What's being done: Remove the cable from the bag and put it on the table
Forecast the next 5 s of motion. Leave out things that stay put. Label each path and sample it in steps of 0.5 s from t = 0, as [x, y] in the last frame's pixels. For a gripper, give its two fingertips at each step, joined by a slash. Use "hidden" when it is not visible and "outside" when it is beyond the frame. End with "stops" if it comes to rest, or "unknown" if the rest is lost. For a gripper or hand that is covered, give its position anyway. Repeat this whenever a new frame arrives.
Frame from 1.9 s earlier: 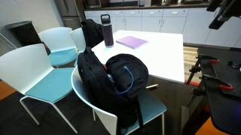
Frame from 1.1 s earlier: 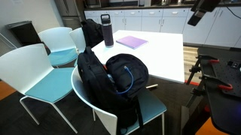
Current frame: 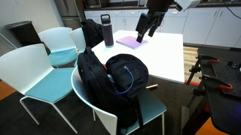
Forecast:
gripper: [149, 36]/[139, 41] [143, 47]/[136, 53] [130, 56]/[127, 63] [130, 57]/[128, 64] [124, 58]/[126, 67] [113, 69]/[119, 79] [114, 71]/[120, 81] [113, 77]/[118, 88] [110, 82]/[113, 94] [109, 86]/[111, 97] [109, 91]/[110, 95]

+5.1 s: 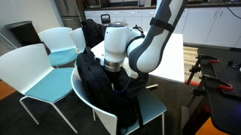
blue coiled cable: [119, 85] [117, 81] [112, 68] [109, 42] [123, 37] [137, 32] [148, 34] [158, 38] [159, 45] [151, 48] [148, 50]
gripper: [109, 91]/[110, 95] [108, 87]/[108, 88] [103, 62]/[103, 63] [109, 31]/[108, 32] [119, 21]/[118, 21] [133, 21]/[132, 22] [143, 22]/[142, 23] [154, 29]/[153, 30] [153, 38]/[153, 39] [151, 37]/[146, 43] [151, 27]/[142, 36]

